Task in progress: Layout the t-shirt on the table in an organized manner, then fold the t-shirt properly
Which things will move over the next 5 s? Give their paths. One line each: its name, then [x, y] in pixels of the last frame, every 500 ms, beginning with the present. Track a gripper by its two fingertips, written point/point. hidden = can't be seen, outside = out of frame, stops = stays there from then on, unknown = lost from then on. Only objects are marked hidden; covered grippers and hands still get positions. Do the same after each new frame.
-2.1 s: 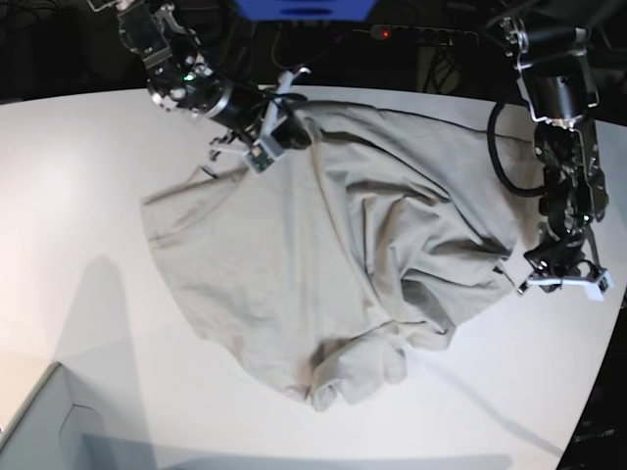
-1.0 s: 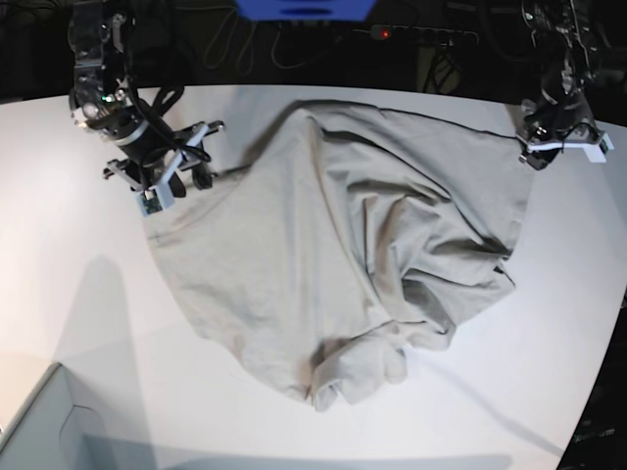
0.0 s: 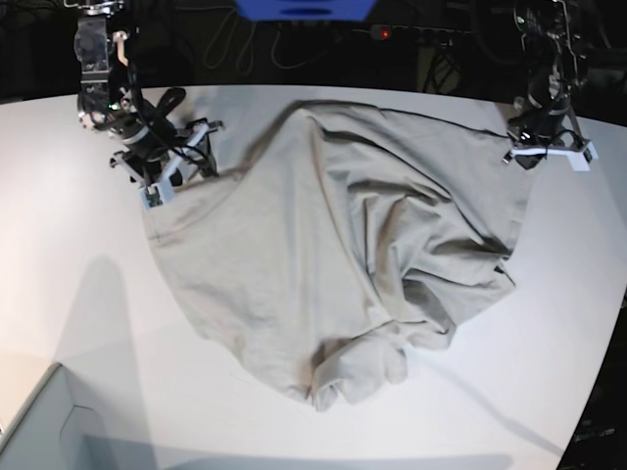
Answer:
light grey t-shirt: [335, 243] [335, 243] [335, 247] [336, 246] [336, 245] [336, 243] [336, 243] [336, 242] [345, 265] [367, 329] [323, 421]
robot's left gripper: [526, 159]/[525, 160] [526, 159]/[525, 160] [556, 158]/[556, 159] [573, 158]/[572, 159] [580, 168]/[579, 169] [580, 167]/[579, 168] [580, 167]/[579, 168] [579, 165]/[579, 166] [591, 189]/[591, 190] [602, 401]/[601, 403] outside
robot's right gripper: [212, 170]/[183, 178] [207, 173]/[206, 173] [151, 154]/[150, 154] [135, 139]/[133, 139] [141, 123]/[128, 126] [162, 165]/[127, 171] [186, 170]/[152, 176] [182, 172]/[158, 175] [146, 201]/[145, 201] [98, 404]/[97, 404] outside

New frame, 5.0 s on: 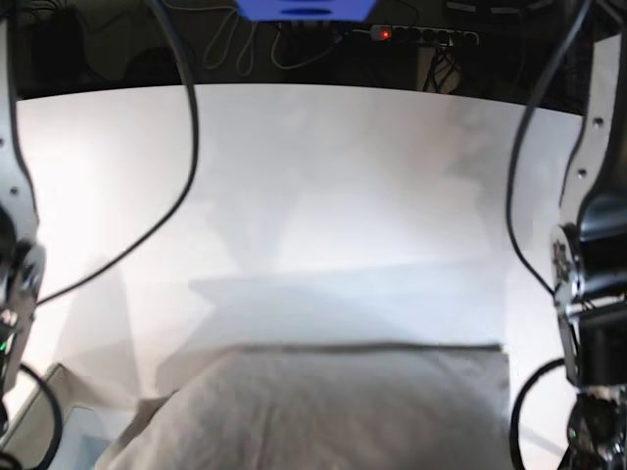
light grey t-shirt: [323, 421] [235, 458] [281, 399] [308, 318] [313, 277] [314, 260] [315, 250] stops
robot's left gripper: outside outside [559, 416]/[558, 417] [586, 254]/[586, 255] [572, 191]/[571, 192] [554, 148]/[553, 149] [552, 141]/[551, 141] [546, 140]/[545, 141] stops
robot's right gripper: outside outside [82, 390]/[80, 391] [98, 223]/[97, 223] [105, 169]/[104, 169] [116, 129]/[115, 129] [120, 131]/[99, 135] [146, 111]/[119, 115] [154, 101]/[128, 103] [142, 95]/[141, 95] [143, 98]/[131, 100]

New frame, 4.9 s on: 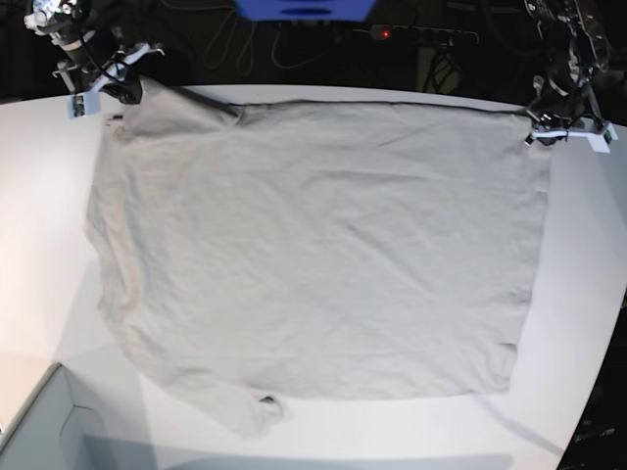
light grey t-shirt: [315, 250] [315, 250] [315, 250] [315, 249] [315, 248] [319, 253] [319, 280] [323, 291] stops
robot's left gripper: [547, 139]/[546, 140] [547, 139]/[546, 140] [547, 139]/[546, 140] [548, 140]/[548, 141] [563, 151]/[562, 152] [578, 152]/[577, 153] [585, 199]/[584, 200] [578, 233]/[578, 234] [584, 238]/[583, 239] [583, 261]/[582, 262] [571, 293]/[570, 294]
robot's right gripper: [137, 99]/[135, 99] [148, 102]/[117, 104] [153, 96]/[146, 97] [131, 101]/[129, 101] [136, 94]/[134, 95] [117, 122]/[115, 122] [120, 182]/[118, 182] [145, 256]/[143, 257] [168, 291]/[166, 291] [168, 282]/[166, 283] [168, 282]/[166, 282]

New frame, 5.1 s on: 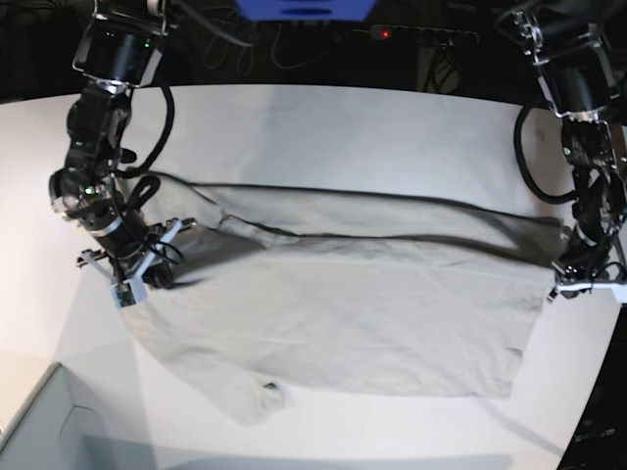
light grey t-shirt: [327, 291] [327, 291] [325, 291] [323, 291] [323, 291] [321, 297] [317, 309] [317, 294] [318, 269] [318, 232] [323, 208]
robot's left gripper: [568, 291]/[567, 292] [570, 286]/[564, 295] [575, 240]/[558, 261] [566, 225]/[551, 247] [559, 231]/[558, 232] [573, 248]/[572, 250] [573, 268]/[571, 270] [590, 264]/[589, 266] [577, 200]/[576, 201] [570, 159]/[569, 160] [581, 145]/[579, 146]
robot's right gripper: [168, 282]/[166, 282] [173, 283]/[162, 286] [147, 262]/[117, 267] [135, 210]/[106, 215] [134, 183]/[106, 186] [104, 211]/[101, 212] [89, 247]/[86, 247] [81, 269]/[78, 269] [94, 185]/[91, 186] [97, 133]/[94, 134] [101, 100]/[99, 101]

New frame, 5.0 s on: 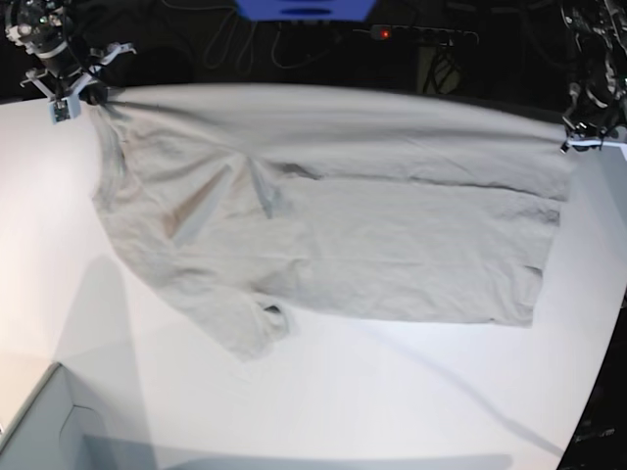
robot's left gripper: [581, 145]/[579, 146] [576, 136]/[574, 137] [582, 122]/[572, 134] [601, 151]/[580, 175] [601, 242]/[584, 272] [569, 299]/[540, 319] [557, 298]/[526, 311] [557, 275]/[527, 289] [543, 280]/[540, 281] [535, 296]/[533, 297] [540, 275]/[539, 275]
robot's right gripper: [101, 100]/[99, 101] [111, 94]/[108, 95] [102, 101]/[79, 104] [83, 122]/[59, 125] [124, 263]/[91, 269] [160, 288]/[130, 293] [177, 275]/[157, 278] [173, 274]/[170, 274] [173, 274]/[170, 274] [157, 270]/[155, 271] [146, 280]/[143, 280]

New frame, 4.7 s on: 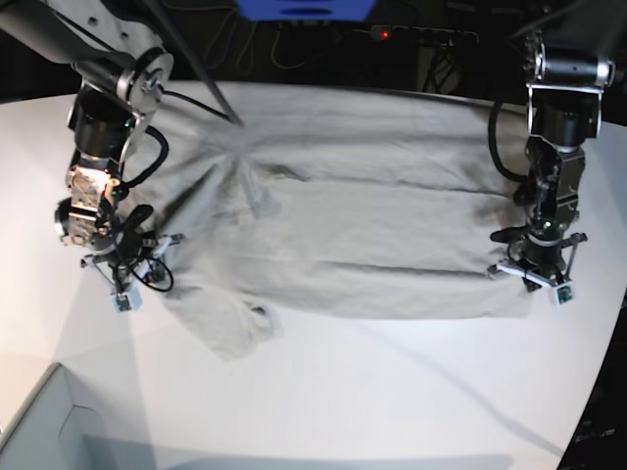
light grey t-shirt: [322, 204] [326, 193] [323, 173] stops
robot's left gripper: [533, 286]/[532, 287] [546, 278]/[545, 278] [551, 228]/[550, 229] [555, 206]/[531, 217] [572, 252]/[548, 266] [553, 254]/[530, 269] [540, 258]/[516, 269] [537, 249]/[512, 258] [542, 260]/[516, 270] [545, 254]/[523, 263] [538, 256]/[527, 260]
robot's right gripper: [160, 275]/[157, 275] [140, 276]/[137, 277] [142, 205]/[139, 206] [143, 194]/[120, 200] [143, 217]/[116, 224] [142, 223]/[115, 229] [141, 234]/[114, 241] stops

